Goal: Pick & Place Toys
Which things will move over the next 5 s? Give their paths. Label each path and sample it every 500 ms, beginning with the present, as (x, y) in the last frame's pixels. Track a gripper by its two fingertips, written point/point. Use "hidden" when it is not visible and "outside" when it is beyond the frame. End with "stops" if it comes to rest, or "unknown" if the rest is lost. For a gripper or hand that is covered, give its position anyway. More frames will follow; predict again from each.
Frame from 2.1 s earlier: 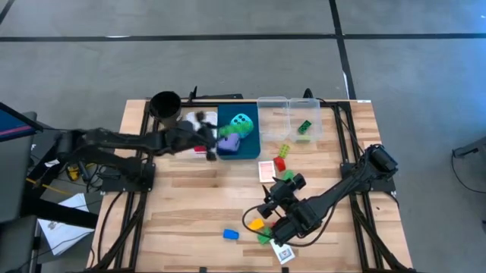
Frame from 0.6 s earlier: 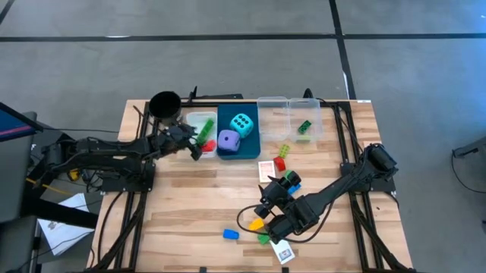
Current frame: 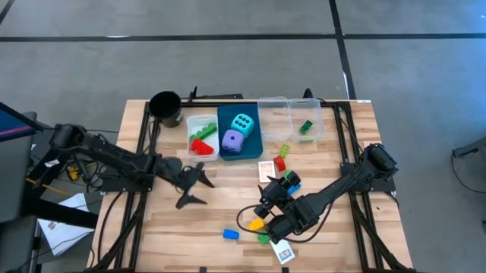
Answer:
rounded blue block: (231, 234) (231, 234) (231, 234) (231, 234) (231, 234) (231, 234) (232, 234) (232, 235) (233, 223) (220, 179) (201, 129)
robot's left gripper: (214, 188)/(208, 204) (220, 200)/(214, 218) (228, 219)/(220, 238) (231, 221)/(225, 240) (231, 221)/(226, 240) (229, 222)/(225, 238) (231, 229)/(228, 238) (232, 231)/(229, 240) (234, 227)/(232, 233) (222, 171)/(223, 177) (196, 126)/(200, 131)

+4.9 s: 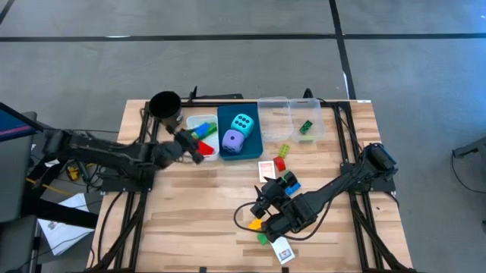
rounded orange block: (256, 224) (256, 224) (256, 224) (256, 224) (256, 224) (256, 224) (256, 224) (256, 224) (256, 221) (256, 218) (254, 214)
robot's left gripper: (199, 129)/(203, 133) (191, 120)/(202, 128) (216, 167)/(212, 182) (232, 186)/(229, 201) (250, 207)/(247, 221) (252, 215)/(251, 232) (249, 215)/(251, 230) (255, 220)/(257, 235) (256, 216)/(259, 230) (251, 205)/(256, 219) (251, 204)/(255, 216)
robot's right gripper: (255, 186)/(264, 178) (255, 186)/(264, 178) (255, 186)/(264, 178) (254, 182)/(263, 174) (255, 181)/(262, 173) (258, 195)/(264, 185) (259, 201)/(265, 190) stops

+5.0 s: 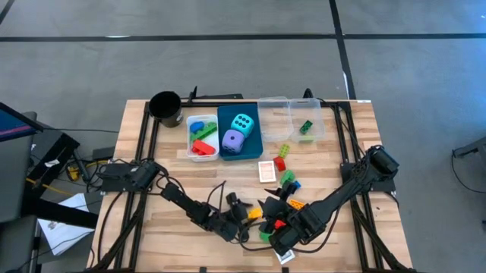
rounded orange block: (254, 214) (240, 198) (222, 176) (200, 151) (195, 153) stops
robot's left gripper: (251, 204)/(255, 216) (251, 207)/(253, 213) (223, 171)/(227, 177) (188, 137)/(194, 141) (194, 140)/(202, 147) (214, 168)/(212, 180) (217, 167)/(214, 179) (220, 162)/(217, 177) (223, 159)/(221, 175) (225, 163)/(223, 178) (225, 164)/(223, 178)
robot's right gripper: (259, 200)/(265, 190) (259, 200)/(265, 190) (258, 200)/(264, 190) (257, 199)/(263, 189) (256, 196)/(262, 187) (257, 200)/(263, 190) (264, 223)/(270, 212) (283, 212)/(291, 205) (294, 216)/(301, 208) (298, 210)/(303, 203) (298, 208)/(301, 205)

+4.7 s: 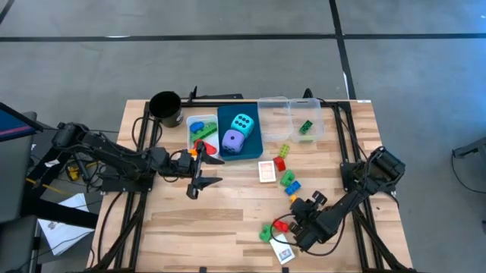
clear plastic container: (307, 121) (307, 121) (307, 121) (307, 121) (307, 121) (307, 121) (306, 132) (304, 152) (304, 158) stops
dark green brick: (306, 127) (306, 127) (306, 127) (306, 127) hidden hidden hidden (307, 170) stops
yellow brick: (295, 201) (292, 195) (292, 175) (305, 136) (317, 106) (310, 107) hidden hidden (305, 159) stops
robot's right gripper: (297, 210)/(301, 205) (295, 207)/(298, 205) (289, 185)/(294, 182) (303, 136)/(308, 135) (307, 110)/(312, 109) (305, 112)/(309, 111) (303, 119)/(317, 113) (288, 156)/(297, 144) (296, 149)/(306, 138) (303, 147)/(309, 141) (312, 139)/(312, 138)

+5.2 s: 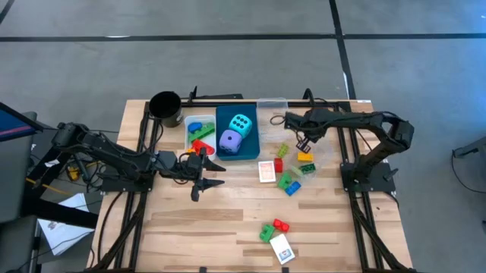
clear plastic container: (307, 155) (309, 145) (306, 137) (303, 131) stops
dark green brick: (308, 168) (310, 156) (308, 143) (305, 132) hidden (303, 132) stops
yellow brick: (305, 157) (307, 146) (303, 136) (298, 127) hidden (297, 126) stops
robot's left gripper: (226, 171)/(225, 182) (226, 171)/(225, 182) (227, 166)/(226, 177) (227, 160)/(227, 171) (227, 160)/(227, 171) (227, 160)/(227, 170) (227, 155)/(227, 166) (227, 151)/(228, 161) (227, 151)/(228, 162) (227, 154)/(227, 165) (227, 156)/(228, 166)
robot's right gripper: (315, 134)/(315, 134) (307, 121)/(307, 121) (299, 125)/(299, 125) (298, 114)/(298, 114) (313, 123)/(313, 123) (296, 157)/(296, 157) (298, 166)/(298, 166) (299, 161)/(299, 161) (291, 160)/(291, 160) (280, 155)/(280, 155) (283, 161)/(283, 161)

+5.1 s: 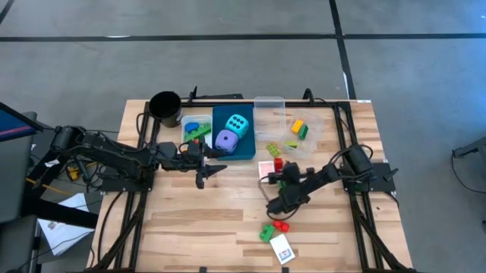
dark green brick: (303, 132) (303, 132) (303, 132) (303, 132) (304, 128) (305, 126) (304, 123) stops
short green block: (285, 181) (286, 181) (291, 186) (290, 188) hidden hidden hidden hidden (301, 178) stops
robot's right gripper: (288, 161)/(288, 161) (301, 159)/(301, 159) (316, 164)/(316, 164) (302, 160)/(302, 160) (307, 152)/(307, 152) (317, 151)/(317, 151) (318, 145)/(318, 145) (315, 150)/(315, 150) (303, 186)/(303, 186) (297, 209)/(301, 208) (296, 208)/(311, 202)

